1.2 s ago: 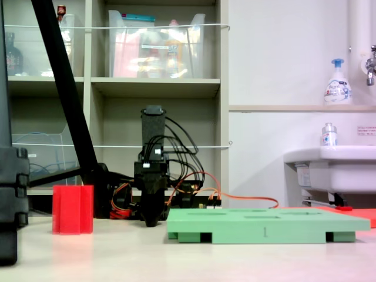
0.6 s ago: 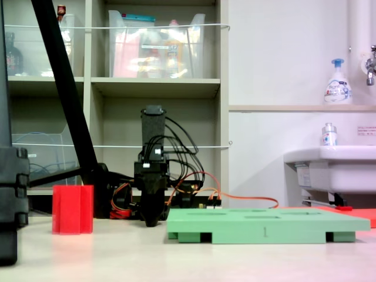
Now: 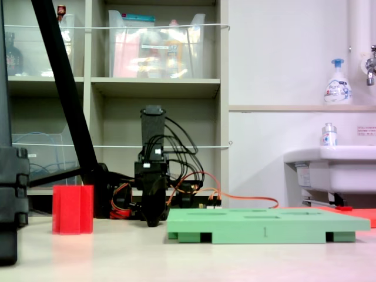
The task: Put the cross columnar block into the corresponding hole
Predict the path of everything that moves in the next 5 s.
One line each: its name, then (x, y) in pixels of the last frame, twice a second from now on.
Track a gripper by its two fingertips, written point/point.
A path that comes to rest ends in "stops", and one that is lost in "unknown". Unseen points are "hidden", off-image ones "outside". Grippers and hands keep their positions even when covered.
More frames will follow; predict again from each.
red cross-shaped block: (73, 210) (73, 210) (73, 210) (73, 210) (73, 210) (73, 210) (74, 209) (77, 207) (106, 184) (168, 166) (241, 176)
gripper: (157, 251)/(160, 231) (131, 249)/(135, 233) (134, 202)/(138, 198) (123, 168)/(130, 163) (113, 174)/(116, 174) (111, 183)/(113, 190) (111, 193)/(112, 201) (113, 193)/(113, 202) (121, 172)/(127, 173) (157, 162)/(193, 162) (206, 169)/(246, 169)

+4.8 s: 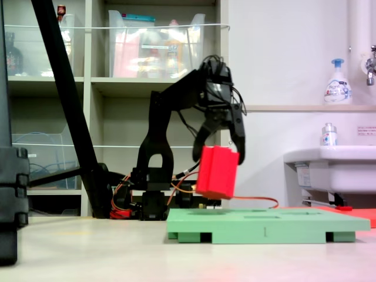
red cross-shaped block: (217, 173) (277, 181) (294, 187) (298, 194) (302, 206) (303, 210) stops
gripper: (186, 165)/(225, 166) (239, 177)/(277, 175) (258, 184)/(294, 181) (258, 192)/(295, 189) (262, 207)/(300, 204) (245, 191)/(306, 185) (188, 108)/(226, 76) (149, 149)/(154, 121) (153, 248)/(154, 229) (155, 252)/(158, 233) (155, 252)/(158, 233)

